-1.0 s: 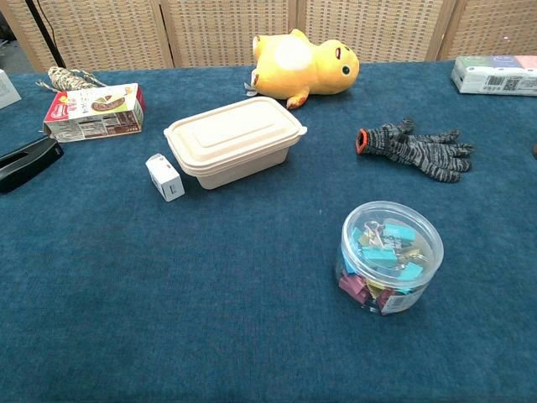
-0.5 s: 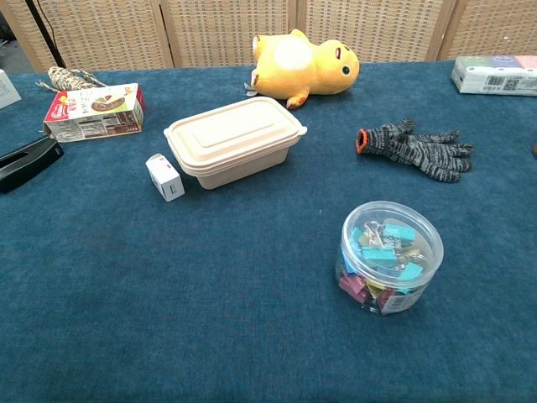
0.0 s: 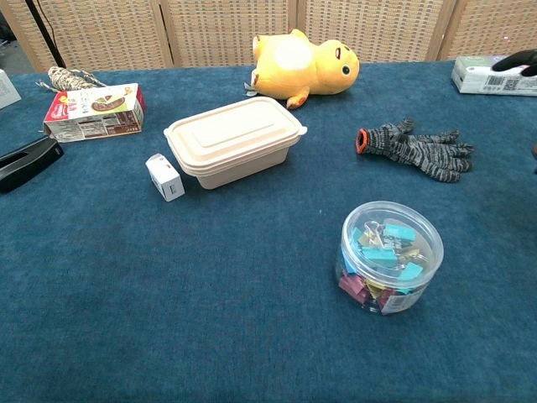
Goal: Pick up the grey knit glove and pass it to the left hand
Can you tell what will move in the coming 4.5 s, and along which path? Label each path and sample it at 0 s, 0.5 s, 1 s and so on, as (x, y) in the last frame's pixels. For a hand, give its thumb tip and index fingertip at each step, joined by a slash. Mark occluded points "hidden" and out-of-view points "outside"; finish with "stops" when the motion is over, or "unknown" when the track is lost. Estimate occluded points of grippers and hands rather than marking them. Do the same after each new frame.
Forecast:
grey knit glove with orange cuff: (415, 150) (415, 150) (415, 150) (416, 155) (418, 162) (402, 157) (351, 145) (300, 138) (280, 136) (273, 139)
left robot hand: outside outside outside outside outside outside outside (54, 211)/(153, 93) (115, 224)/(213, 109) (145, 231)/(238, 113)
right robot hand: (535, 172)/(493, 68) (447, 181)/(419, 105) (414, 182)/(395, 113) (402, 180)/(391, 128) (400, 172)/(398, 141) (383, 160)/(383, 129) (333, 149)/(331, 113) (284, 142)/(282, 103) (263, 139)/(263, 99) (255, 140)/(255, 99)

